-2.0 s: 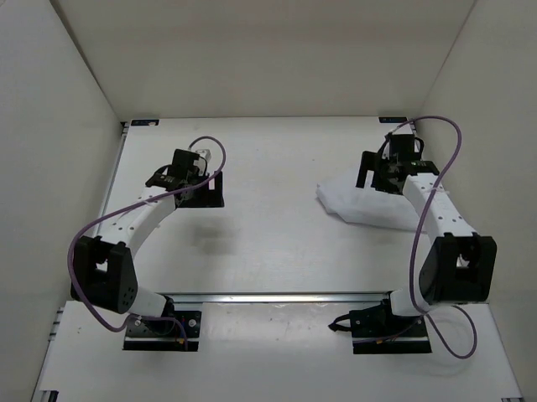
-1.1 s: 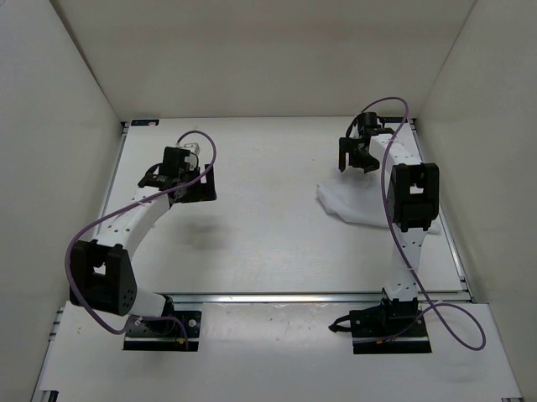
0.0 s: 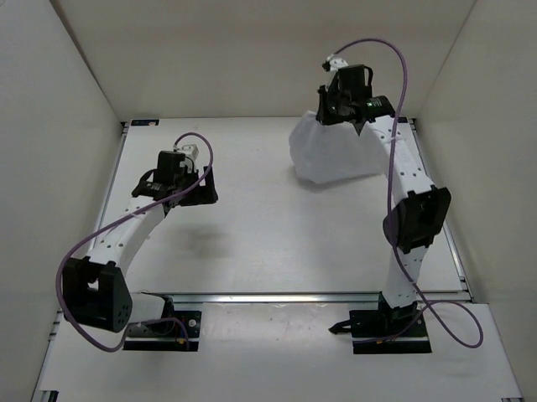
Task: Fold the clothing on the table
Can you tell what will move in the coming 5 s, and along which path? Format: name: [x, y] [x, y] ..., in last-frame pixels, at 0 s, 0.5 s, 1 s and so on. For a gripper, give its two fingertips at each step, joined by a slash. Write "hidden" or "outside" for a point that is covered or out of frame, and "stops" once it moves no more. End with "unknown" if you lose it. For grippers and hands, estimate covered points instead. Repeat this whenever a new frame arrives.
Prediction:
white cloth: [336, 151] [267, 176] [274, 207] [277, 218] [277, 218] [278, 218] [280, 212] [282, 206] [273, 225] [269, 232] [268, 232]
robot's left gripper: [191, 198]/[216, 196] [194, 203]/[218, 201] [219, 238]/[240, 233] [247, 194]/[267, 191] [257, 198]/[274, 196] [263, 200]/[270, 199] [268, 202]/[268, 202] [246, 178]/[246, 178] [241, 224]/[241, 224] [241, 238]/[241, 238] [241, 238]/[241, 238]
robot's right gripper: [318, 117]/[320, 117] [316, 193]/[318, 192] [321, 242]/[322, 241] [328, 240]/[330, 240] [326, 241]/[328, 241] [327, 238]/[329, 238] [329, 235]/[331, 235] [336, 188]/[338, 188] [332, 219]/[334, 220] [318, 237]/[325, 238] [313, 236]/[327, 237]

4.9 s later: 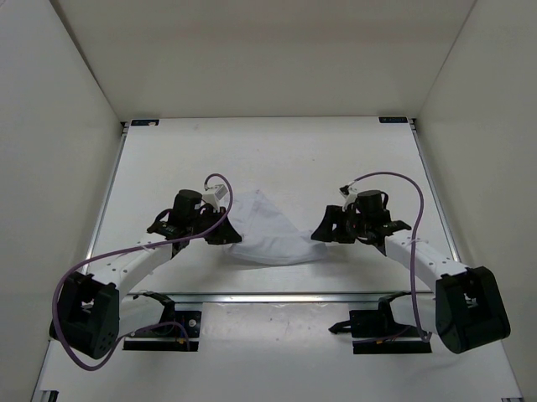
white cloth: [268, 232] [268, 232] [268, 232] [272, 180] [275, 168] [275, 226] [274, 206] [279, 133] [273, 223] [265, 248] [260, 243]
robot's left gripper: [241, 238]/[241, 238] [241, 238]/[241, 238] [241, 239]/[241, 239] [234, 225]/[234, 225] [225, 72]/[225, 72] [227, 250]/[227, 250] [232, 207]/[232, 207] [220, 89]/[220, 89] [224, 237]/[224, 237] [217, 244]/[217, 244] [210, 236]/[210, 236]
robot's right gripper: [312, 236]/[326, 237] [312, 232]/[326, 233] [314, 232]/[319, 232] [314, 200]/[316, 200] [343, 68]/[346, 68] [322, 244]/[324, 243] [323, 193]/[325, 193] [339, 88]/[342, 87] [319, 232]/[321, 232] [311, 236]/[313, 236] [297, 209]/[299, 208]

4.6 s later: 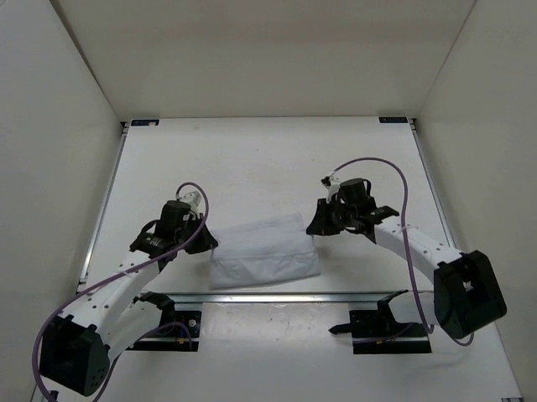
white cloth: [263, 252] [259, 241] [255, 229] [251, 232] [251, 232] [251, 232] [252, 231] [262, 220] [264, 201] [264, 211] [260, 213]
robot's left gripper: [216, 242]/[216, 242] [210, 235]/[210, 235] [205, 226]/[205, 226] [189, 233]/[211, 221] [209, 223]/[210, 223] [212, 243]/[212, 243] [209, 245]/[209, 245] [224, 233]/[224, 233] [252, 221]/[252, 221] [252, 219]/[252, 219] [245, 221]/[245, 221]
robot's right gripper: [308, 231]/[310, 230] [297, 209]/[298, 209] [285, 186]/[287, 186] [278, 180]/[296, 176] [284, 204]/[301, 198] [283, 213]/[297, 208] [286, 213]/[288, 211] [298, 199]/[300, 199] [259, 185]/[261, 184] [252, 212]/[254, 211] [240, 201]/[257, 194]

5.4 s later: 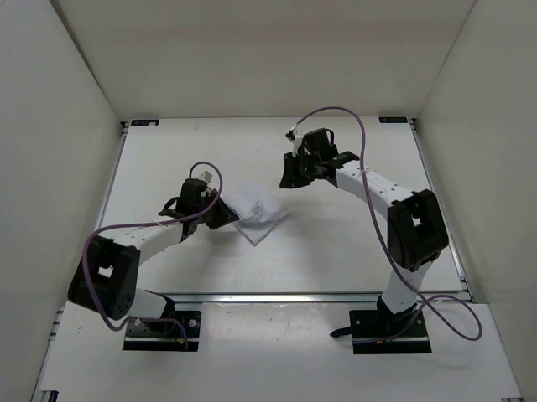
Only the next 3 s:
robot's left gripper: [238, 217]/[238, 217] [229, 225]/[229, 225] [231, 228]/[231, 228] [233, 223]/[233, 223] [233, 218]/[233, 218] [221, 217]/[223, 216] [201, 216]/[224, 211]
robot's right gripper: [280, 186]/[282, 186] [267, 202]/[268, 201] [260, 213]/[261, 212] [252, 232]/[254, 231] [243, 238]/[244, 237] [241, 236]/[245, 234] [273, 176]/[299, 170]

